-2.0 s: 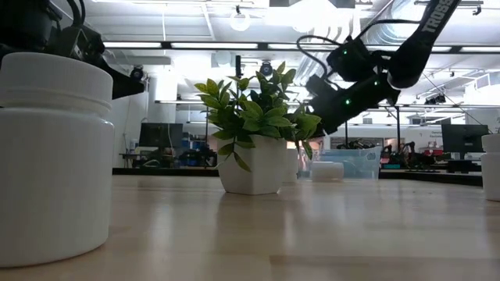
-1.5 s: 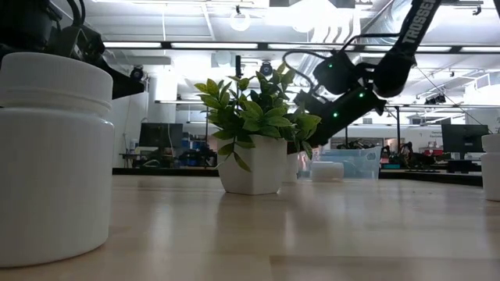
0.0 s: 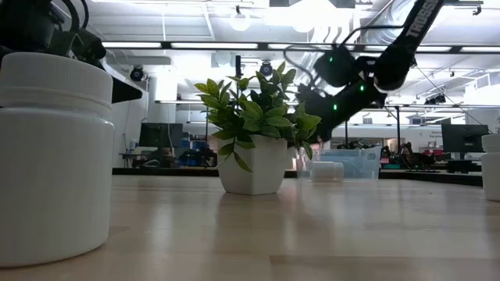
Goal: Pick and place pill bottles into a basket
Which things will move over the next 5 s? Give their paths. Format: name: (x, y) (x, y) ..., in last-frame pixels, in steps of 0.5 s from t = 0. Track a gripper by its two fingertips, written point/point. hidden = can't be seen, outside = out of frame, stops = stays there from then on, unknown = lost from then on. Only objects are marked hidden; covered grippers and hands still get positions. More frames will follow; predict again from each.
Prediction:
white pill bottle: (287, 150) (296, 111) (316, 118) (340, 139) (357, 153) (363, 159) (359, 165) stops
robot's right gripper: (280, 145)/(284, 146) (290, 102)/(296, 107) (313, 117)/(320, 122) (338, 142)/(344, 141) (356, 153)/(362, 152) (357, 155)/(363, 152) (353, 154)/(364, 152) (328, 104)/(339, 109) (323, 60)/(323, 74) (331, 41)/(323, 64) (360, 46)/(349, 76)

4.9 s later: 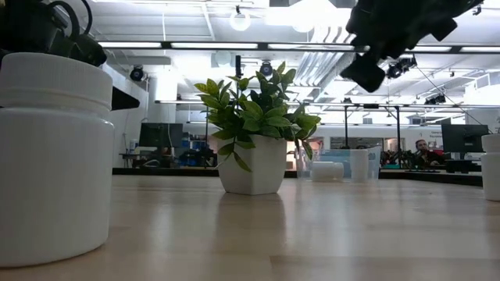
robot's right gripper: (352, 45)/(341, 74) (396, 55)/(384, 89) (460, 64)/(445, 103) (482, 70)/(461, 100) (478, 52)/(450, 72) outside/(471, 65) (497, 64)/(461, 84) outside/(475, 104) outside/(484, 134) outside/(475, 150) outside/(479, 165)

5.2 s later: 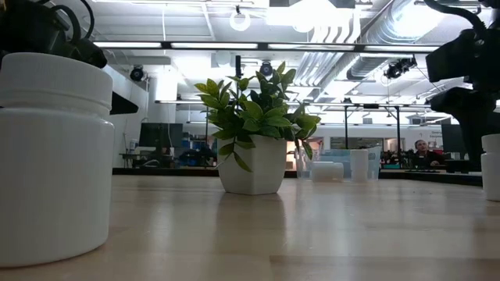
robot's right gripper: outside/(480, 165) outside/(481, 165) outside/(480, 165) outside/(480, 164) outside/(485, 164) outside/(497, 165) outside outside outside outside outside

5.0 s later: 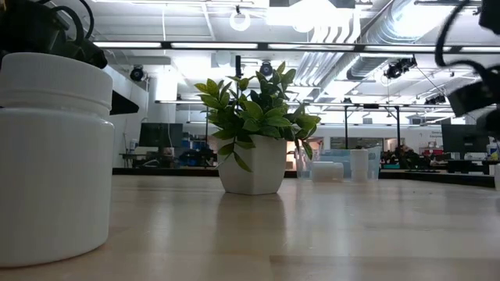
white pill bottle: (498, 176) (498, 178) hidden hidden hidden (492, 149) (419, 85) (360, 34) hidden hidden hidden
robot's right gripper: outside outside outside outside outside outside (441, 129)/(432, 143) outside/(329, 24) outside outside outside

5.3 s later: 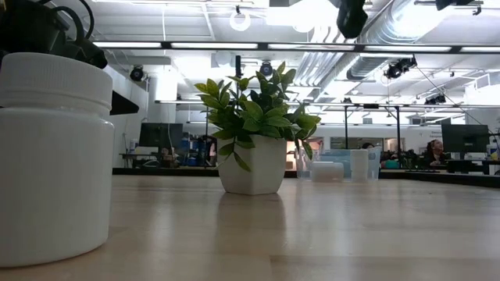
white pill bottle: (330, 1) (327, 30) (327, 51) (328, 73) (329, 94) (332, 109) (335, 124) (331, 131) (317, 124) (320, 120) (319, 119)
robot's right gripper: outside (315, 25)/(313, 43) (318, 64)/(318, 76) (325, 87)/(327, 93) (317, 94)/(320, 99) (327, 112)/(333, 116) (329, 135)/(336, 137) (324, 130)/(329, 131) (311, 127)/(313, 128) stops

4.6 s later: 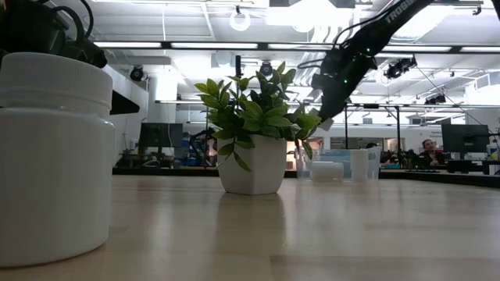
white pill bottle: (321, 119) (318, 119) (323, 142) (327, 157) (327, 162) (327, 162) (327, 168) stops
robot's right gripper: (315, 124)/(316, 125) (313, 124)/(313, 126) (321, 146)/(320, 148) (322, 156)/(321, 157) (322, 160)/(320, 161) (323, 160)/(321, 161) (325, 161)/(324, 162) (321, 160)/(320, 161) (315, 151)/(316, 152) (305, 130)/(306, 132) (295, 104)/(296, 108)

